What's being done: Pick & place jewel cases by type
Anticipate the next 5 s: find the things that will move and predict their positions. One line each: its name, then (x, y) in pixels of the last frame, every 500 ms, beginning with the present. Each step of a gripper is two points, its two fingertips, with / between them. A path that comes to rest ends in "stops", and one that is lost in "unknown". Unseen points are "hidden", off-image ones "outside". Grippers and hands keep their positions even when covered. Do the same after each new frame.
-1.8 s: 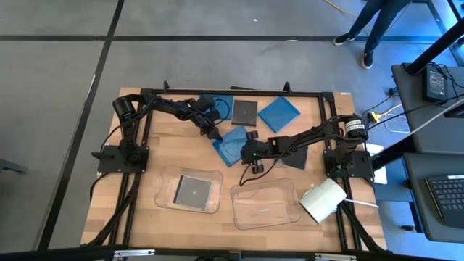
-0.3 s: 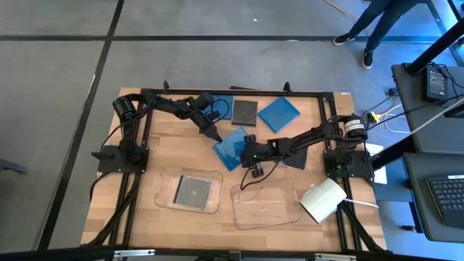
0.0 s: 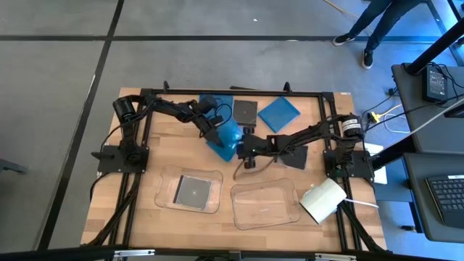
blue plastic disc case: (225, 141) (225, 139) (227, 131) (234, 130) (241, 130) (248, 130) (255, 135) (262, 162) (266, 188) (269, 195) (260, 183)
clear plastic bin: (265, 204) (265, 204) (265, 204) (265, 204) (265, 204) (265, 204) (265, 204) (265, 204) (265, 204) (263, 201) (259, 196)
robot's left gripper: (224, 146)/(224, 147) (224, 144)/(224, 145) (223, 136)/(223, 137) (229, 134)/(228, 134) (236, 160)/(236, 160) (237, 141)/(237, 142) (242, 129)/(242, 130) (246, 160)/(246, 161) (257, 185)/(257, 186) (251, 195)/(251, 196) (242, 180)/(242, 180)
robot's right gripper: (237, 149)/(237, 141) (237, 147)/(237, 140) (242, 149)/(241, 141) (262, 136)/(265, 128) (273, 119)/(278, 112) (278, 111)/(284, 105) (277, 113)/(282, 106) (277, 111)/(282, 105) (268, 118)/(271, 111) (273, 110)/(278, 103) (273, 110)/(278, 103)

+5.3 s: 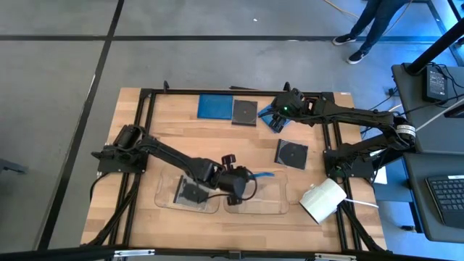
blue plastic disc case: (255, 175) (255, 176) (254, 173) (253, 175) (253, 184) (252, 193) stops
robot's left gripper: (243, 178)/(243, 179) (243, 179)/(243, 179) (243, 176)/(244, 178) (244, 171)/(245, 176) (246, 184)/(246, 192) (246, 189)/(246, 197) (245, 188)/(245, 196) (237, 148)/(237, 155) (219, 109)/(221, 115) (209, 98)/(213, 102) (210, 106)/(214, 110)
robot's right gripper: (273, 110)/(278, 103) (273, 110)/(278, 103) (273, 110)/(278, 103) (273, 110)/(278, 103) (273, 110)/(278, 103) (273, 110)/(278, 103) (273, 110)/(278, 104) (271, 113)/(275, 106) (268, 110)/(273, 103) (258, 107)/(264, 101) (253, 109)/(259, 104)

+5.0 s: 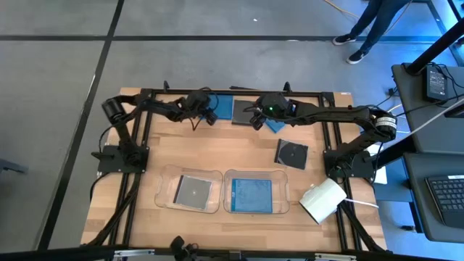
blue plastic disc case: (215, 107) (219, 112) (224, 124) (231, 141) (234, 152) (231, 153) (231, 153) (231, 153) (234, 152) (238, 152) (239, 151)
blue plastic disc case: (278, 114) (281, 115) (288, 115) (294, 115) stops
black CD jewel case: (244, 113) (248, 114) (254, 116) (259, 118) stops
robot's left gripper: (210, 106)/(214, 110) (213, 114)/(217, 119) (216, 129)/(219, 134) (222, 144)/(223, 150) (224, 153)/(223, 159) (223, 149)/(222, 155) (211, 153)/(210, 159) (210, 157)/(208, 164) (212, 157)/(210, 163) (218, 155)/(217, 161) (220, 155)/(219, 161)
robot's right gripper: (253, 109)/(259, 104) (253, 109)/(259, 104) (251, 114)/(256, 108) (247, 126)/(250, 121) (245, 132)/(249, 128) (244, 128)/(247, 125) (241, 134)/(243, 131) (240, 140)/(243, 137) (237, 141)/(240, 138) (240, 145)/(243, 141) (239, 145)/(242, 142)

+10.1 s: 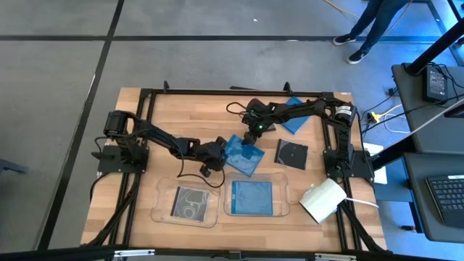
blue plastic disc case: (244, 155) (245, 152) (244, 151) (244, 150) (243, 150) (243, 149) (240, 141) (252, 139) (266, 168) (263, 176) (260, 184)
robot's left gripper: (228, 152)/(225, 158) (230, 141)/(228, 146) (228, 142)/(226, 148) (227, 140)/(225, 146) (227, 142)/(225, 148) (225, 142)/(224, 148) (216, 134)/(215, 141) (211, 122)/(212, 129) stops
robot's right gripper: (241, 148)/(243, 145) (241, 150)/(243, 147) (238, 148)/(240, 145) (238, 147)/(239, 144) (237, 147)/(237, 146) (237, 146)/(237, 146) (233, 138)/(233, 138) (245, 138)/(245, 138) (253, 173)/(253, 173) (251, 181)/(251, 181) (248, 182)/(248, 182)

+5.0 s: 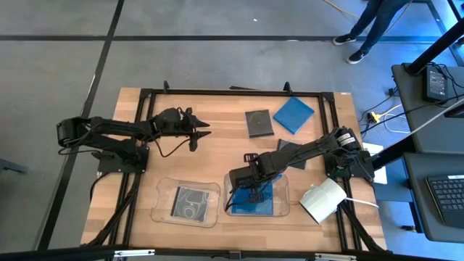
blue plastic disc case: (260, 184) (260, 186) (258, 191) (257, 197) stops
black CD jewel case: (291, 154) (291, 154) (291, 154) (291, 154) (291, 154) (291, 154) (291, 154) (290, 154) (288, 154) (284, 153) (267, 149)
robot's right gripper: (248, 182)/(248, 182) (251, 190)/(250, 184) (251, 199)/(250, 191) (251, 193)/(250, 185) (249, 170)/(249, 162) (274, 148)/(278, 142) (286, 154)/(291, 149) (280, 150)/(285, 145) (278, 148)/(280, 142) (271, 151)/(273, 145) (255, 151)/(256, 144)

